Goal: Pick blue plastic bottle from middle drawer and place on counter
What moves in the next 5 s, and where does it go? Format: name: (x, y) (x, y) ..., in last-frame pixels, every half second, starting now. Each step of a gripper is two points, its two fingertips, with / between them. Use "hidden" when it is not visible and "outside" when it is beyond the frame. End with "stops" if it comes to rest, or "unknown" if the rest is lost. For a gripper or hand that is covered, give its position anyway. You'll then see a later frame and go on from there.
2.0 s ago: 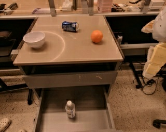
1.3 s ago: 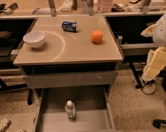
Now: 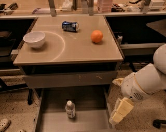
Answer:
white robot gripper with yellow fingers: (112, 122)/(113, 82) (103, 123)/(108, 86) (95, 123)/(103, 90) (92, 121)/(102, 92) (89, 120)/(99, 92) (84, 119)/(94, 92) (78, 119)/(90, 93) (74, 120)/(84, 94) (71, 120)/(81, 95) (69, 119)/(79, 94) (67, 119)/(77, 94)

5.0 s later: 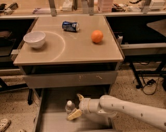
clear plastic bottle with blue label: (70, 110) (70, 110) (70, 110) (70, 110) (71, 110) (71, 110) (71, 110) (72, 108) (72, 106) (71, 103) (70, 99)
white robot gripper with yellow fingers: (67, 119)/(77, 94) (66, 119)/(76, 95) (65, 117)/(74, 95) (64, 116)/(72, 96) (64, 113)/(71, 97) (64, 111)/(69, 99) (64, 108)/(68, 101) (64, 106)/(68, 98) (64, 103)/(69, 96) (63, 100)/(68, 92) (60, 95)/(66, 87)

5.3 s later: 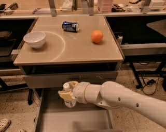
clear plastic bottle with blue label: (69, 96) (68, 92) (67, 86) (66, 79) (66, 72) (66, 61) (68, 51) (68, 43) (68, 34) (66, 32) (64, 31)
white robot gripper with yellow fingers: (59, 92)/(65, 84) (57, 89)/(64, 80) (56, 83)/(63, 73) (54, 75)/(62, 65) (53, 68)/(61, 57) (52, 58)/(62, 45) (53, 47)/(65, 34) (55, 37)/(66, 26) (56, 28)/(66, 18) (55, 25)/(65, 16) (54, 23)/(63, 15)

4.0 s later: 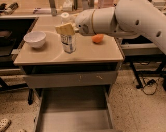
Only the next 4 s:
clear plastic bottle with blue label: (68, 34) (66, 32) (64, 31) (63, 30) (65, 31) (66, 33) stops
white robot gripper with yellow fingers: (56, 28)/(66, 18) (55, 25)/(65, 16) (54, 23)/(63, 15) (53, 22)/(63, 15) (55, 24)/(64, 16) (56, 25)/(65, 18) (57, 26)/(65, 19) (56, 27)/(65, 19) (52, 30)/(67, 16)

